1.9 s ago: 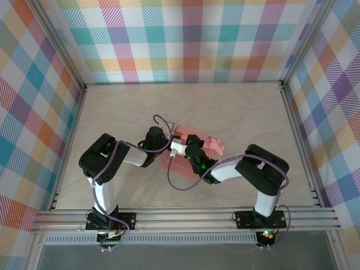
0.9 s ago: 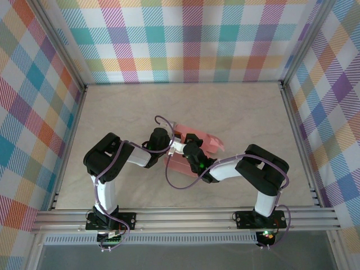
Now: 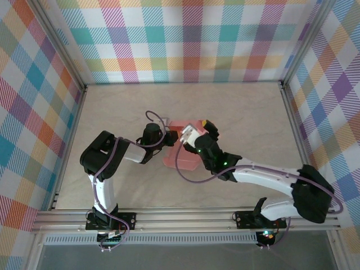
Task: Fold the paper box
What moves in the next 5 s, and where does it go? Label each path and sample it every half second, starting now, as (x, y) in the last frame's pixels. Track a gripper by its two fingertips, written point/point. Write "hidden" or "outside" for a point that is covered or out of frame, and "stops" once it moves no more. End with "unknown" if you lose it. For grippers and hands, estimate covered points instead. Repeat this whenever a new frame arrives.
pink paper box: (188, 143) (188, 146) (186, 150) (186, 148) (184, 147) (181, 146) (182, 147) (180, 148) (170, 153) (167, 160) (173, 161)
robot's left gripper: (177, 133)/(177, 133) (179, 129)/(180, 129) (182, 134)/(182, 134) (182, 129)/(182, 130) (181, 128)/(181, 128) (181, 127)/(181, 127) (181, 128)/(182, 128) (173, 130)/(173, 130) (161, 137)/(161, 138) (155, 148)/(156, 149) (155, 134)/(162, 140)
robot's right gripper: (190, 136)/(204, 123) (215, 110)/(234, 108) (204, 122)/(217, 125) (194, 129)/(201, 132) (189, 129)/(195, 132) (188, 127)/(193, 130) (192, 127)/(199, 131) (206, 123)/(217, 129) (209, 126)/(221, 130) (210, 127)/(221, 131) (209, 129)/(221, 133)

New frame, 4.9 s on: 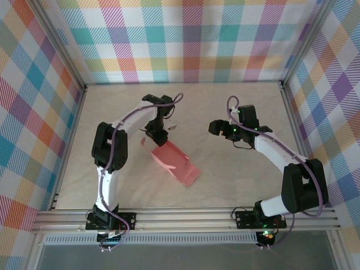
pink paper box: (173, 161) (173, 161) (173, 161) (173, 161) (176, 158) (179, 154) (180, 152) (181, 153) (183, 149) (186, 140) (188, 132)
robot's left gripper: (155, 140)/(159, 145) (134, 112)/(155, 118) (103, 152)/(118, 139) (134, 169)/(143, 161) (161, 145)/(170, 139) (164, 136)/(174, 130) (134, 154)/(145, 147) (132, 153)/(143, 147) (131, 153)/(142, 146) (129, 151)/(140, 143) (144, 153)/(162, 146)
robot's right gripper: (209, 129)/(221, 132) (206, 130)/(218, 133) (199, 129)/(210, 132) (197, 130)/(209, 133) (202, 128)/(215, 129) (206, 140)/(217, 135) (193, 146)/(199, 138) (192, 145)/(194, 141) (195, 142)/(196, 142) (206, 138)/(206, 138) (208, 137)/(208, 137)

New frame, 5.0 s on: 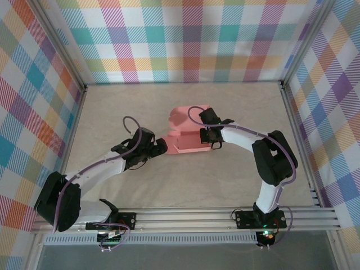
pink paper box: (188, 132) (193, 129) (196, 126) (196, 128) (197, 129) (197, 129) (198, 127) (197, 127) (196, 127) stops
robot's left gripper: (145, 153)/(162, 146) (161, 131)/(172, 128) (163, 121)/(173, 122) (177, 126)/(182, 129) (178, 131)/(183, 133) (171, 130)/(180, 131) (170, 131)/(180, 129) (172, 129)/(184, 125) stops
robot's right gripper: (208, 137)/(208, 137) (210, 140)/(210, 140) (210, 137)/(211, 137) (209, 139)/(210, 139) (212, 138)/(213, 138) stops

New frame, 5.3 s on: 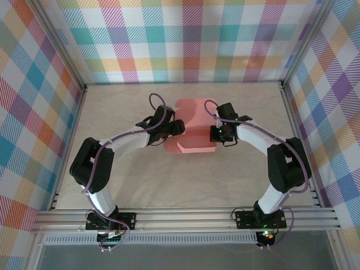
robot's left gripper: (171, 129)/(181, 127) (174, 132)/(183, 129) (178, 133)/(187, 131) (178, 132)/(187, 130) (176, 130)/(185, 126) (166, 124)/(177, 121) (152, 142)/(167, 138) (140, 147)/(148, 141) (162, 137)/(166, 133) (173, 138)/(176, 136) (177, 139)/(180, 136)
robot's right gripper: (213, 138)/(213, 138) (212, 137)/(213, 137) (211, 137)/(211, 137) (206, 139)/(207, 139) (204, 140)/(204, 140) (206, 141)/(207, 141) (208, 137)/(209, 137) stops

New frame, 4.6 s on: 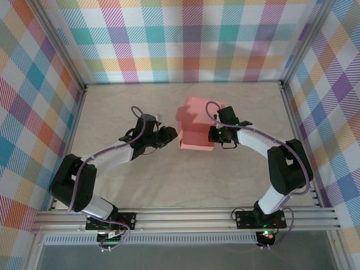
pink paper box: (198, 123) (195, 127) (194, 128) (194, 129) stops
robot's left gripper: (175, 137)/(178, 134) (178, 140)/(181, 138) (180, 142)/(182, 141) (180, 146)/(182, 145) (179, 145)/(181, 145) (179, 149)/(181, 149) (179, 148)/(181, 148) (179, 149)/(180, 149) (176, 148)/(179, 148) (177, 148)/(178, 148) (173, 147)/(180, 147)

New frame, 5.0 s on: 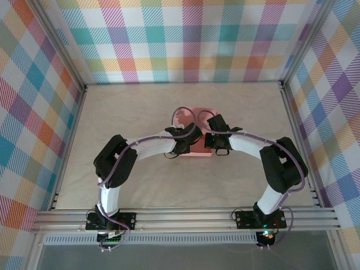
pink paper box: (195, 131) (199, 132) (199, 132) (199, 132) (199, 132) (199, 132) (199, 132) (195, 136) (190, 137) (188, 139) (186, 140)
robot's left gripper: (173, 147)/(180, 147) (168, 142)/(185, 142) (162, 139)/(180, 138) (160, 139)/(178, 137) (151, 127)/(169, 125) (155, 128)/(172, 129) (155, 130)/(173, 134) (154, 129)/(172, 134) (147, 125)/(165, 129) (153, 118)/(168, 128) (162, 121)/(167, 133)
robot's right gripper: (210, 142)/(211, 142) (213, 143)/(214, 143) (212, 143)/(216, 143) (209, 141)/(219, 142) (209, 130)/(225, 128) (214, 122)/(227, 115) (212, 123)/(219, 116) (210, 127)/(211, 125) (208, 129)/(208, 129) (206, 131)/(206, 130) (204, 132)/(204, 132)

